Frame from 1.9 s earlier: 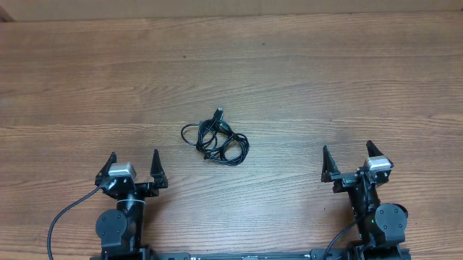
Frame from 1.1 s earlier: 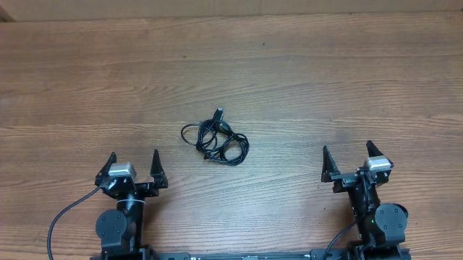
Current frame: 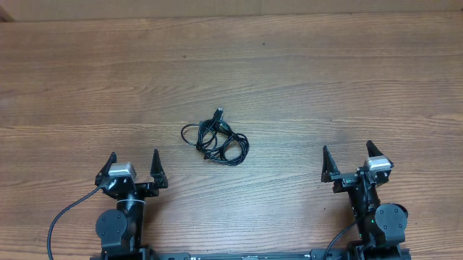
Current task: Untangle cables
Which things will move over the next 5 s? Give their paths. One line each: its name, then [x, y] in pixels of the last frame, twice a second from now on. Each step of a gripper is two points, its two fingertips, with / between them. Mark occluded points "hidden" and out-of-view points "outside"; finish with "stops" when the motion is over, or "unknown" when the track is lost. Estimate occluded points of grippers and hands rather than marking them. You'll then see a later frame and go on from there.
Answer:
robot's left gripper: [117, 154]/[155, 151] [117, 154]/[155, 151] [117, 154]/[155, 151] [117, 154]/[155, 151] [119, 163]/[158, 160] [122, 165]/[160, 163] [119, 164]/[158, 164] [117, 156]/[157, 155] [116, 152]/[156, 151] [114, 145]/[154, 143] [115, 139]/[155, 139]

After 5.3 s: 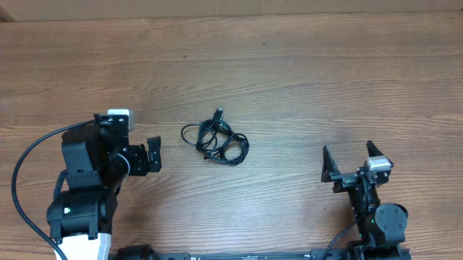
robot's left gripper: [118, 139]/[158, 140] [134, 139]/[173, 145] [150, 141]/[187, 153] [150, 142]/[187, 154] [155, 141]/[191, 153] [178, 141]/[210, 157] [175, 143]/[209, 150] [176, 150]/[210, 152] [177, 150]/[211, 147] [177, 153]/[206, 142] [181, 155]/[209, 144]

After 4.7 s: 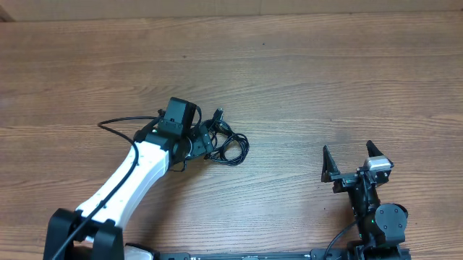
tangled black cable bundle: [218, 140] [218, 140] [218, 143] [222, 149] [237, 144] [252, 169] [258, 161] [255, 149] [251, 144] [253, 137] [255, 127]
robot's left gripper: [177, 154]/[206, 143] [184, 154]/[211, 144] [194, 150]/[202, 148] [197, 156]/[197, 156] [213, 150]/[213, 150] [231, 181]/[231, 181] [245, 184]/[245, 184] [240, 178]/[240, 178] [235, 174]/[236, 174] [239, 170]/[239, 169] [244, 152]/[244, 152]
robot's right gripper: [327, 147]/[366, 142] [327, 147]/[366, 142] [327, 147]/[366, 142] [327, 147]/[366, 142] [327, 147]/[366, 142] [327, 147]/[366, 142] [327, 147]/[366, 142] [314, 157]/[337, 156] [305, 165]/[315, 167] [311, 158]/[308, 171] [308, 160]/[299, 186]

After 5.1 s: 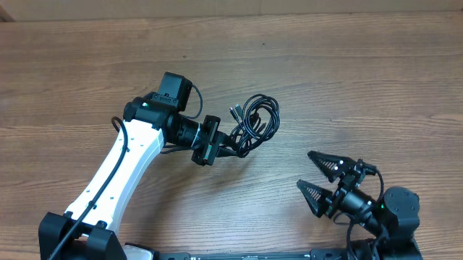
tangled black cable bundle: [255, 123] [245, 115] [242, 105] [260, 113] [270, 115] [272, 115] stops
robot's left gripper: [244, 152]/[244, 152] [236, 145]/[236, 145] [235, 132]/[235, 132] [250, 141]/[250, 141] [259, 141]/[259, 141] [261, 141]/[261, 141] [261, 141]/[261, 141] [259, 152]/[266, 131] [256, 158]/[268, 125] [229, 141]/[241, 104] [228, 143]/[244, 109]
robot's right gripper: [309, 154]/[299, 180] [283, 130]/[279, 156] [260, 130]/[255, 156] [258, 125]/[253, 141] [257, 128]/[255, 134] [256, 131]/[256, 132] stops

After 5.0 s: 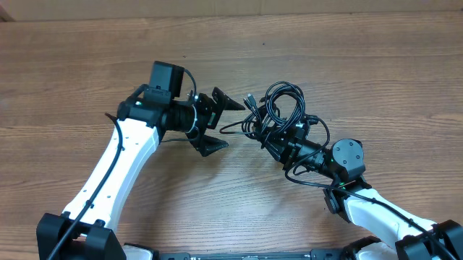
tangled black cable bundle: [273, 113] [274, 113] [274, 113] [273, 116] [270, 121] [258, 122] [239, 120] [220, 118] [230, 130] [245, 132] [250, 129]
robot's left gripper: [228, 142]/[243, 109] [233, 139]/[246, 112] [243, 141]/[254, 117] [248, 129]/[248, 129] [243, 128]/[243, 128] [229, 120]/[229, 120] [189, 105]/[189, 105] [199, 114]/[199, 114] [210, 126]/[210, 125] [226, 131]/[227, 131] [235, 126]/[236, 126]
robot's right gripper: [256, 131]/[256, 132] [256, 132]/[256, 132] [256, 132]/[256, 132] [256, 132]/[256, 132] [253, 139]/[253, 139] [250, 153]/[250, 153] [249, 167]/[249, 168] [249, 152]/[250, 168] [250, 144]/[253, 152] [252, 140]/[254, 146] [253, 137]/[255, 143]

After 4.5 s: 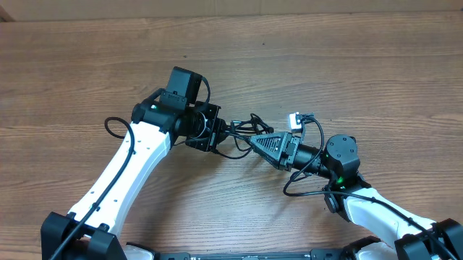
tangled black cable bundle: [245, 132] [250, 129] [255, 126] [252, 130] [245, 138] [237, 147] [230, 148] [225, 147] [231, 145] [242, 147] [248, 149]
robot's left gripper: [226, 131]/[227, 131] [235, 126]/[236, 126] [235, 125]/[235, 124] [228, 121]/[228, 121] [212, 115]/[212, 115] [208, 115]/[208, 114] [207, 114]/[207, 113] [205, 113]/[205, 113] [206, 113]/[206, 113] [218, 117]/[218, 117] [223, 120]/[223, 119]
robot's right gripper: [252, 140]/[254, 146] [253, 137]/[255, 143] [256, 135]/[256, 137] [254, 140]/[254, 140] [249, 160]/[249, 160] [250, 174]/[250, 174] [255, 175]/[257, 180] [249, 164]/[259, 183] [251, 142]/[249, 157] [252, 134]/[252, 154] [235, 158]/[242, 178]

